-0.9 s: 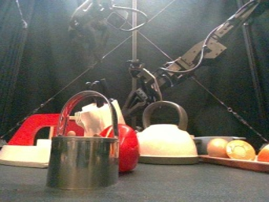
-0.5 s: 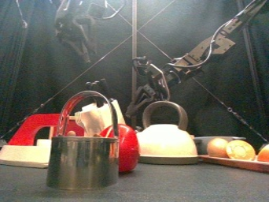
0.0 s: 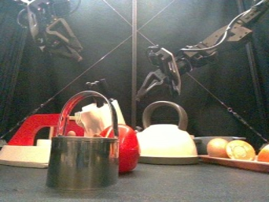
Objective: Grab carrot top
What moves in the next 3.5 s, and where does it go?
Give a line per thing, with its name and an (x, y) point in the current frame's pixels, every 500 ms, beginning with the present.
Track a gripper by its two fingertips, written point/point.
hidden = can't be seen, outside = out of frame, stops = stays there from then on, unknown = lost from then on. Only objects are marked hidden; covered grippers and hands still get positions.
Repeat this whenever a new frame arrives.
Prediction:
left gripper: (82, 58)/(79, 60) (81, 61)/(79, 64) (78, 63)/(75, 66) (75, 64)/(72, 67) (73, 68)/(70, 70) (72, 69)/(69, 71) (72, 70)/(69, 72) (71, 70)/(68, 73)
right gripper: (137, 99)/(139, 100) (168, 92)/(171, 93) (221, 101)/(225, 102) (256, 122)/(261, 123) (248, 133)/(253, 134) (245, 141)/(250, 142) (241, 149)/(246, 149) (238, 155)/(244, 156)

